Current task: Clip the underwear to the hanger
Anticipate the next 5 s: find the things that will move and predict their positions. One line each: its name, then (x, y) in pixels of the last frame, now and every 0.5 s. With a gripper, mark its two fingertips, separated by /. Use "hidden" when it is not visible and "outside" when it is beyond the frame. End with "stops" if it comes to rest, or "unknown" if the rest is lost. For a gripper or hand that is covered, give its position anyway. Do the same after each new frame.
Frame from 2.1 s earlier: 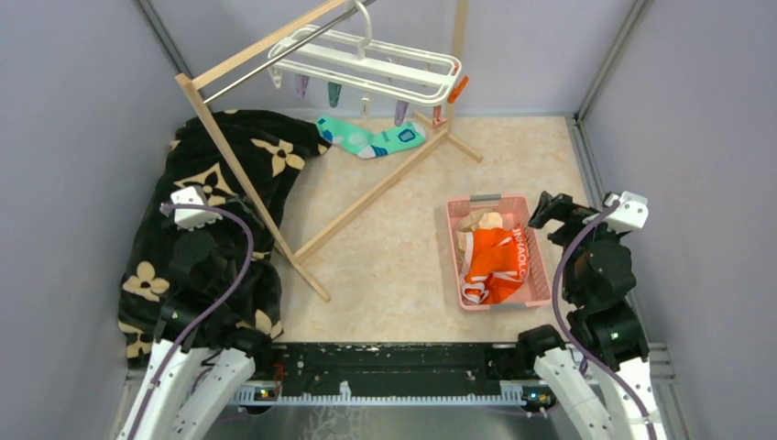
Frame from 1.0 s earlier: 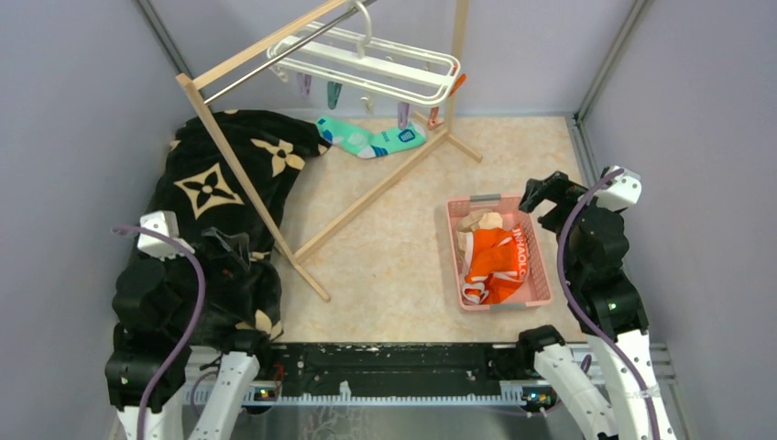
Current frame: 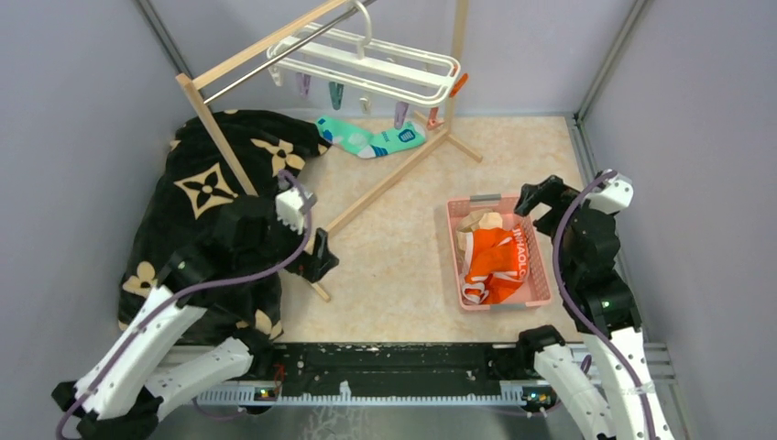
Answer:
white clip hanger: (365, 67) (368, 66) (363, 67) (363, 67) (364, 66) (363, 66) (363, 66) (359, 64) (352, 58) (352, 54) (369, 51)
robot's left gripper: (310, 241)/(339, 260) (322, 200)/(357, 208) (292, 205)/(328, 206) (300, 193)/(335, 195) (307, 194)/(342, 198) (307, 199)/(341, 203) stops
robot's right gripper: (527, 184)/(564, 202) (505, 198)/(542, 215) (493, 189)/(533, 195) (468, 104)/(506, 76) (391, 38)/(417, 13) (349, 45)/(372, 21) (354, 33)/(367, 21) (356, 19)/(357, 18) (359, 11)/(360, 11) (373, 7)/(374, 8) (373, 9)/(374, 9)

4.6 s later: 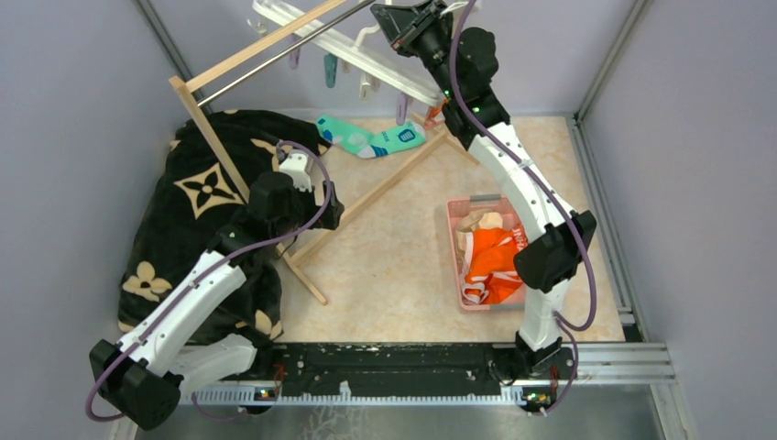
white clip hanger: (352, 53) (373, 50) (381, 49) (372, 52) (384, 57) (378, 52) (385, 56) (372, 55) (378, 58) (380, 57) (382, 51)
robot's left gripper: (308, 202)/(341, 206) (311, 201)/(344, 207) (311, 177)/(343, 193) (319, 159)/(350, 181) (321, 148)/(353, 169) (314, 142)/(348, 162) stops
robot's right gripper: (373, 7)/(374, 8) (371, 10)/(374, 10) (373, 17)/(397, 8) (473, 31)/(505, 31) (504, 76)/(530, 86) (497, 90)/(507, 108) (489, 70)/(492, 88) (478, 54)/(479, 71) (466, 47)/(467, 64) (458, 46)/(459, 58) (453, 53)/(453, 56)

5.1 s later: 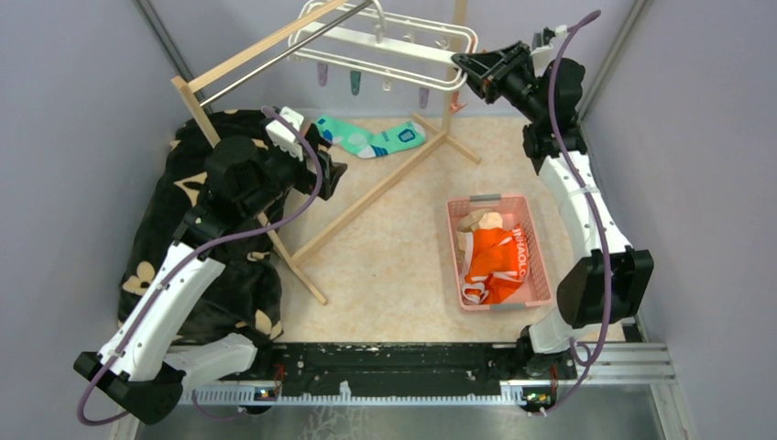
white clip hanger: (382, 49) (377, 47) (372, 45) (368, 43) (374, 38) (375, 39) (379, 40) (375, 46) (378, 42) (379, 39) (374, 27)
wooden clothes rack: (330, 139) (331, 139) (333, 139) (334, 140) (335, 140) (349, 144) (353, 146) (361, 149) (370, 150) (375, 148) (372, 141)
robot's left gripper: (311, 144)/(345, 164) (310, 138)/(345, 158) (310, 134)/(346, 153) (305, 133)/(342, 151) (300, 134)/(337, 150) (296, 134)/(334, 150) (297, 134)/(335, 150) (312, 136)/(346, 156) (319, 136)/(352, 158) (320, 132)/(352, 153) (316, 126)/(350, 147)
robot's right gripper: (453, 58)/(453, 62) (452, 60)/(452, 63) (445, 58)/(445, 60) (443, 55)/(442, 56) (447, 50)/(448, 49) (454, 53)/(454, 51) (457, 57)/(457, 55) (461, 47)/(460, 46) (468, 48)/(468, 45) (469, 45)/(469, 43) (458, 21)/(458, 20)

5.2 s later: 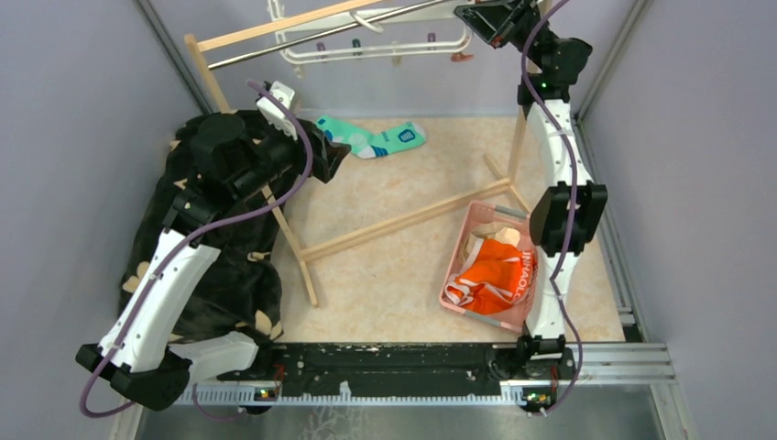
white clip hanger: (370, 17) (373, 27) (377, 73) (394, 100) (388, 110) (390, 105) (392, 100) (397, 87) (387, 85) (402, 81) (389, 85)
wooden clothes rack: (370, 135) (368, 128) (378, 147) (386, 151) (386, 151) (386, 147) (386, 143) (386, 137) stops
robot's left gripper: (315, 125)/(349, 145) (314, 124)/(349, 145) (314, 130)/(348, 152) (315, 137)/(348, 159) (319, 145)/(350, 168) (321, 203)/(349, 216) (314, 235)/(346, 238) (317, 226)/(348, 234) (313, 192)/(344, 207) (311, 176)/(341, 196) (310, 124)/(342, 151)
robot's right gripper: (454, 8)/(454, 7) (450, 44)/(450, 43) (456, 60)/(459, 55) (482, 83)/(500, 80) (511, 97)/(535, 107) (531, 138)/(556, 150) (504, 129)/(524, 136) (501, 104)/(517, 107) (515, 99)/(541, 105) (537, 110)/(561, 123) (533, 117)/(539, 127)

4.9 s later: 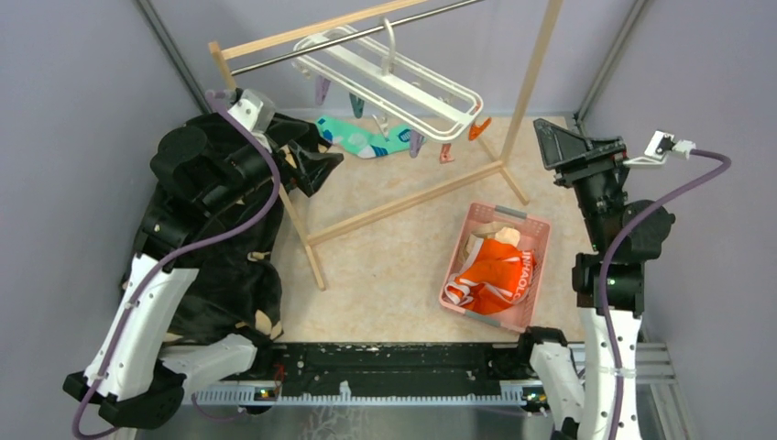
white clip hanger: (388, 84) (392, 90) (395, 80) (388, 82) (381, 70) (378, 60) (367, 50) (372, 58) (384, 112) (409, 164) (395, 194)
robot's left gripper: (310, 127)/(341, 154) (319, 107)/(351, 133) (315, 101)/(349, 125) (314, 91)/(349, 114) (306, 83)/(344, 105) (306, 83)/(345, 103) (306, 83)/(345, 103) (306, 84)/(345, 105) (307, 84)/(345, 105) (307, 95)/(344, 117) (315, 109)/(350, 130)
robot's right gripper: (538, 117)/(546, 127) (488, 114)/(490, 129) (458, 98)/(460, 110) (447, 103)/(449, 108) (437, 102)/(438, 103) (441, 82)/(441, 84) (443, 68)/(441, 69) (448, 73)/(447, 73) (451, 110)/(451, 111) (461, 169)/(463, 171) (435, 200)/(437, 203)

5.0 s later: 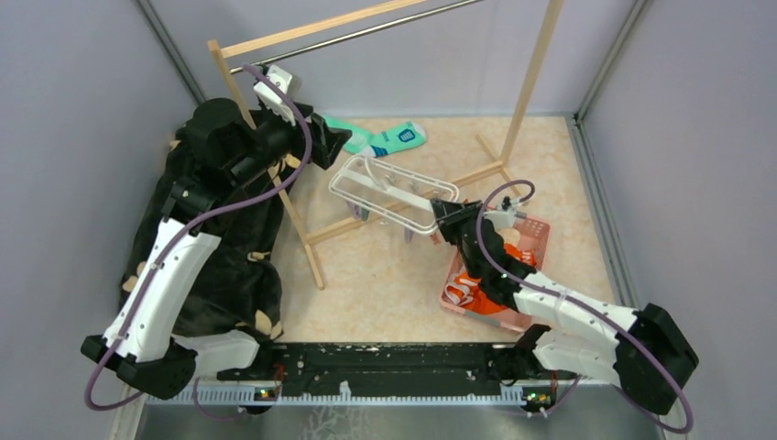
white clip hanger: (393, 196) (379, 214) (376, 221) (373, 228) (375, 232) stops
robot's left gripper: (315, 109)/(350, 130) (318, 114)/(352, 135) (323, 123)/(355, 143) (322, 132)/(354, 150) (323, 133)/(355, 149) (378, 166)/(406, 186) (381, 176)/(409, 195) (378, 177)/(407, 196) (387, 193)/(415, 213) (415, 235)/(442, 255) (415, 235)/(442, 254)
robot's right gripper: (434, 199)/(436, 203) (417, 214)/(419, 218) (399, 234)/(411, 248) (393, 274)/(419, 278) (427, 247)/(460, 244) (502, 230)/(536, 245) (515, 250)/(545, 267) (515, 250)/(534, 261) (529, 251)/(529, 251) (553, 197)/(562, 202) (519, 229)/(542, 245)

